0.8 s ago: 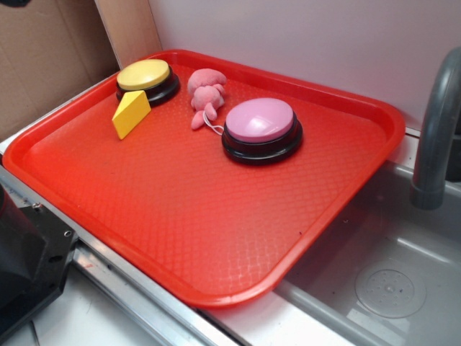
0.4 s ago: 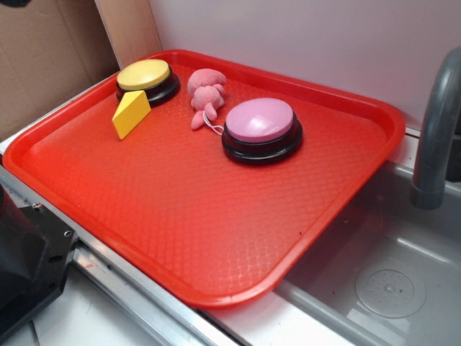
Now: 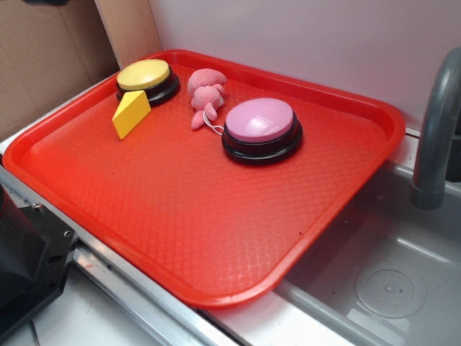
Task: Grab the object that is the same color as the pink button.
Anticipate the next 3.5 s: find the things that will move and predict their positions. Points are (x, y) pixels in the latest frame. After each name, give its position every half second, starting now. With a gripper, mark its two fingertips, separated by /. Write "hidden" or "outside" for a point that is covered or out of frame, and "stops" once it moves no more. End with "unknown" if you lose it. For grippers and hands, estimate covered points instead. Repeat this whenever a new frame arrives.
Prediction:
pink plush bunny: (207, 94) (207, 94) (207, 94) (207, 94) (207, 94) (204, 94) (205, 94) (188, 55)
robot's right gripper: (17, 0)/(62, 5) (90, 11)/(149, 8) (147, 32)/(205, 27) (172, 58)/(225, 50) (171, 90)/(220, 81) (179, 115)/(226, 108) (196, 108)/(231, 103) (180, 69)/(213, 64)

